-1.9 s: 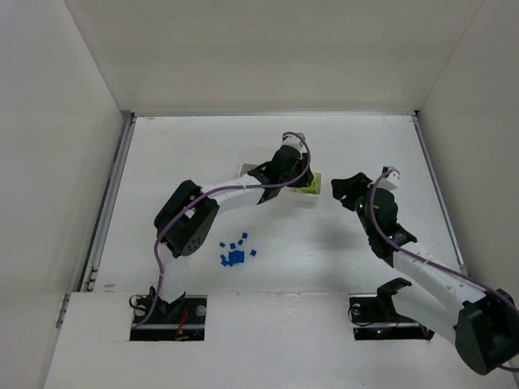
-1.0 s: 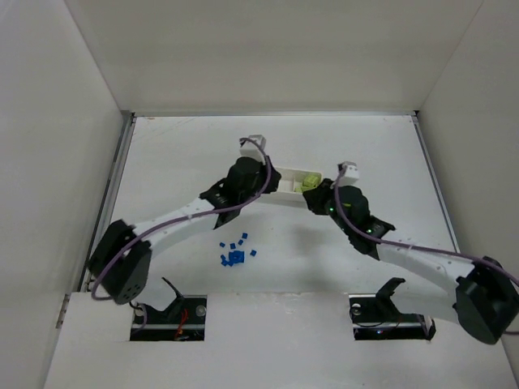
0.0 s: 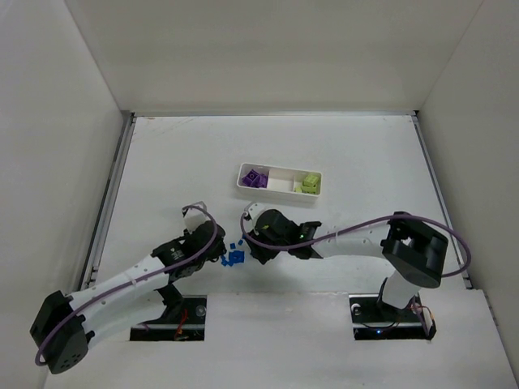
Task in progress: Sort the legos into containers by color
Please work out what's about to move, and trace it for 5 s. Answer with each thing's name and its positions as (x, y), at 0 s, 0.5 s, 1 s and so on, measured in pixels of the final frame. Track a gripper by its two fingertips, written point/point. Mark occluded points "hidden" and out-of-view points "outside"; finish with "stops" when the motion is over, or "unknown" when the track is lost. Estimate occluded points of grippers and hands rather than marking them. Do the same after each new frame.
robot's left gripper: (211, 245)/(222, 242) (214, 252)/(224, 249) (208, 247)/(218, 242) (212, 251)/(221, 248) (213, 249)/(223, 246) (216, 243)/(224, 241) (220, 241)/(225, 240) (221, 241)/(227, 240) (221, 239)/(225, 239) (250, 192)/(253, 192) (276, 177)/(281, 176)
robot's right gripper: (253, 255)/(262, 246) (252, 257)/(258, 250) (252, 252)/(255, 250) (270, 195)/(274, 194) (275, 179)/(289, 177) (274, 196)/(288, 193) (275, 194)/(289, 192) (278, 191)/(292, 189) (282, 191)/(296, 190) (299, 184)/(312, 185) (311, 180)/(320, 182)

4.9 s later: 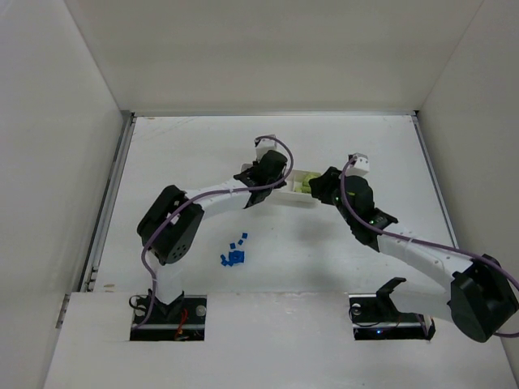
large blue arch lego: (236, 256) (236, 256) (236, 256) (236, 256) (237, 255) (245, 234) (276, 191) (285, 183) stops
robot's left gripper: (276, 176)/(281, 176) (257, 174)/(267, 173) (210, 227)/(220, 224) (212, 241)/(220, 238) (215, 245)/(222, 243) (214, 248)/(221, 246) (212, 256)/(221, 255) (216, 261)/(225, 260) (221, 263)/(229, 262) (222, 262)/(230, 262) (216, 265)/(226, 264)
robot's right gripper: (311, 180)/(320, 182) (288, 199)/(293, 199) (241, 258)/(255, 252) (241, 255)/(250, 253) (243, 248)/(246, 248) (250, 230)/(250, 230) (289, 179)/(290, 179) (289, 173)/(295, 174) (282, 191)/(289, 192) (276, 215)/(284, 214) (276, 218)/(283, 217)

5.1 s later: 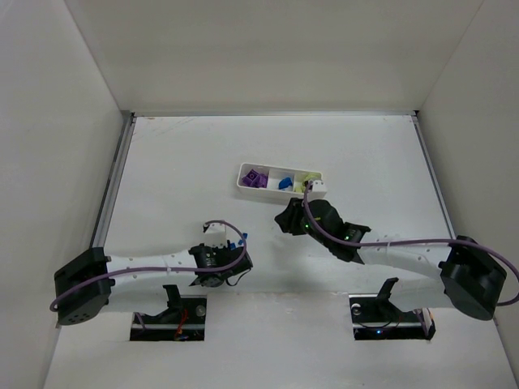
robot's left gripper: (215, 265)/(225, 264) (220, 259)/(229, 258) (226, 258)/(230, 257) (241, 226)/(246, 225) (275, 177)/(279, 177) (271, 174)/(282, 173) (222, 210)/(231, 208) (208, 238)/(218, 235) (211, 240)/(222, 237) (212, 243)/(223, 240) (211, 240)/(221, 236)
robot's right gripper: (276, 217)/(284, 217) (276, 217)/(284, 216) (276, 217)/(286, 217) (293, 216)/(302, 216) (298, 223)/(307, 223) (291, 232)/(297, 232) (246, 262)/(254, 257) (241, 260)/(252, 255) (242, 255)/(249, 253) (244, 259)/(251, 256) (255, 259)/(259, 257)

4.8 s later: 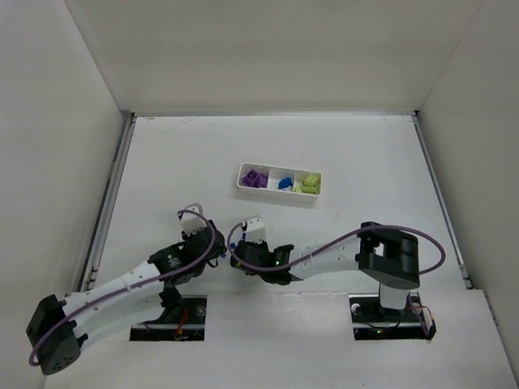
small blue lego: (223, 254) hidden hidden hidden hidden hidden hidden hidden hidden (281, 188) (281, 188)
robot's left gripper: (211, 242)/(222, 238) (212, 241)/(223, 237) (212, 250)/(225, 247) (214, 254)/(225, 252) (217, 254)/(226, 253) (219, 251)/(229, 250) (223, 248)/(228, 247) (228, 237)/(233, 236) (267, 189)/(272, 189) (275, 173)/(285, 173) (243, 215)/(252, 215)
robot's right gripper: (246, 259)/(251, 258) (265, 227)/(269, 226) (285, 179)/(291, 180) (280, 178)/(292, 179) (270, 202)/(281, 201) (267, 205)/(278, 204) (266, 206)/(277, 205) (277, 209)/(288, 209) (298, 211)/(310, 212) (300, 212)/(312, 213) (290, 221)/(296, 221)

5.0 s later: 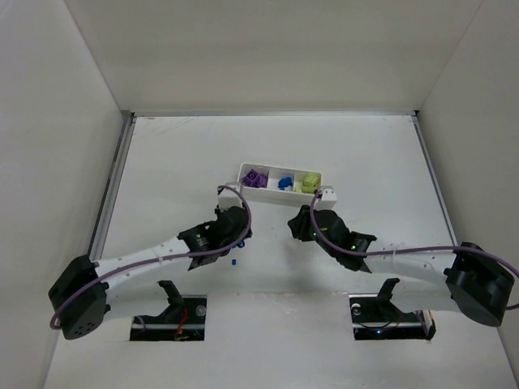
small blue lego: (234, 262) (234, 262) (234, 262) (234, 262) hidden hidden hidden hidden hidden (277, 187) hidden
robot's left gripper: (241, 220)/(249, 220) (230, 244)/(240, 243) (231, 243)/(238, 242) (227, 237)/(231, 236) (211, 217)/(215, 215) (206, 210)/(209, 208) (237, 194)/(241, 193) (274, 178)/(279, 178) (270, 173)/(279, 172) (238, 217)/(248, 217) (236, 239)/(244, 240)
robot's right gripper: (289, 222)/(295, 221) (272, 236)/(281, 235) (269, 240)/(277, 238) (246, 262)/(255, 258) (229, 260)/(238, 256) (234, 261)/(236, 260) (260, 242)/(262, 242) (303, 214)/(304, 214) (300, 194)/(301, 195) (283, 178)/(285, 179) (277, 176)/(285, 177)

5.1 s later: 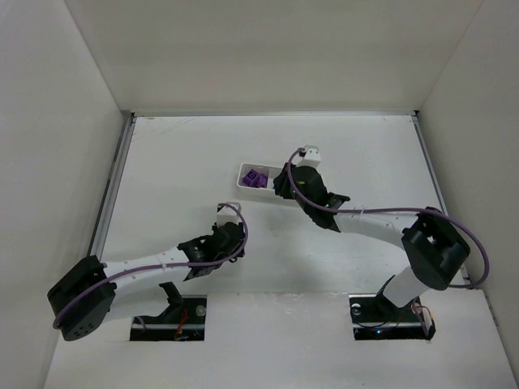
robot's left gripper: (235, 241)/(243, 242) (237, 238)/(244, 239) (238, 237)/(242, 237) (218, 216)/(222, 215) (207, 209)/(210, 207) (204, 204)/(207, 202) (211, 199)/(214, 197) (269, 179)/(272, 178) (271, 173)/(286, 170) (219, 189)/(246, 182) (195, 218)/(221, 207)
robot's right gripper: (275, 180)/(283, 180) (270, 198)/(278, 198) (271, 209)/(279, 208) (248, 238)/(258, 232) (237, 237)/(246, 230) (243, 236)/(248, 233) (253, 237)/(255, 235) (293, 206)/(296, 205) (303, 203)/(307, 203) (284, 187)/(287, 187) (285, 175)/(299, 175)

